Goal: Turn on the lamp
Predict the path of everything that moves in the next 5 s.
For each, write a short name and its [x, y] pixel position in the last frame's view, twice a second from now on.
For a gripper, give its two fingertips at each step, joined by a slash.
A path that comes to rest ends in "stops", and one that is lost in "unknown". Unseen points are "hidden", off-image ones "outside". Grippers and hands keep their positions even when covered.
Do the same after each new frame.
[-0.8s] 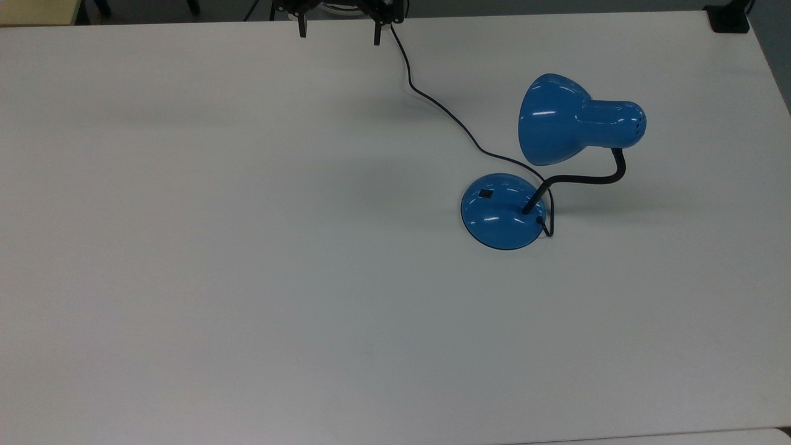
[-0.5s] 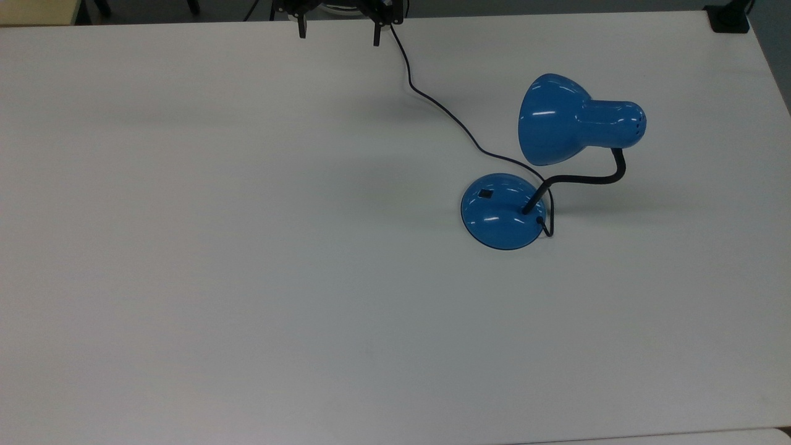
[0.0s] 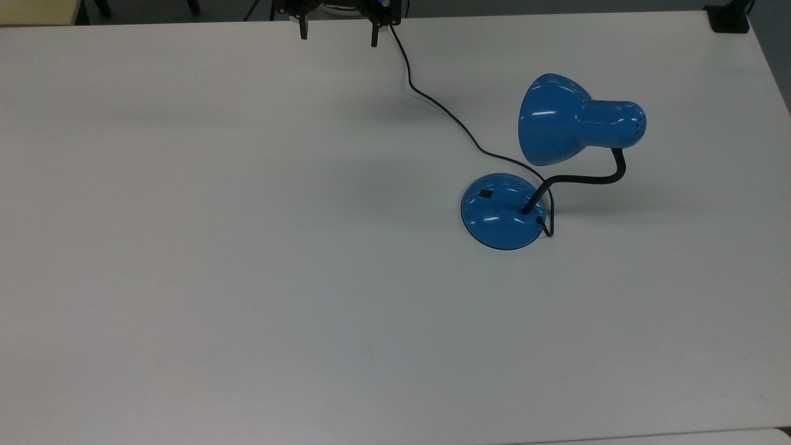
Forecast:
gripper: [309, 34]/[370, 41] [331, 44]/[349, 45] [350, 67]/[351, 67] [393, 115]/[393, 115] [426, 137]/[427, 137] [470, 163]/[470, 162] [480, 190]/[480, 189] [487, 191]/[487, 190] [485, 195]/[485, 194] [490, 197]/[490, 197] [492, 197]/[493, 196]

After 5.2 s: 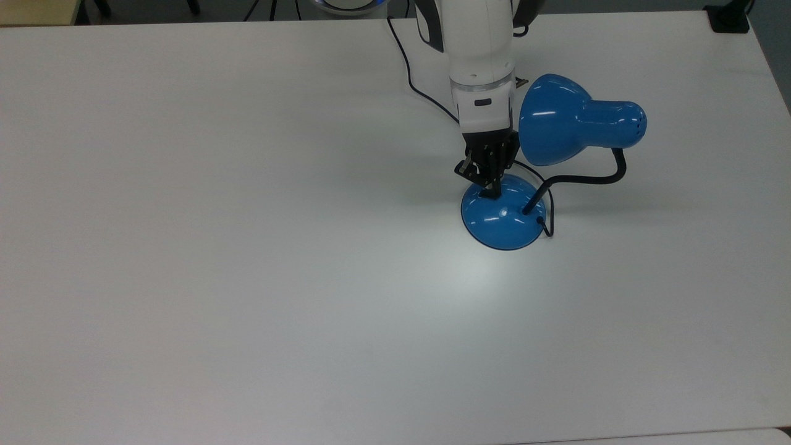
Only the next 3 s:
gripper: [494, 197]/[494, 197] [494, 197]/[495, 197] [472, 176]/[473, 176] [388, 140]/[389, 140] [340, 87]/[343, 87] [301, 43]/[336, 46] [276, 32]/[343, 38]

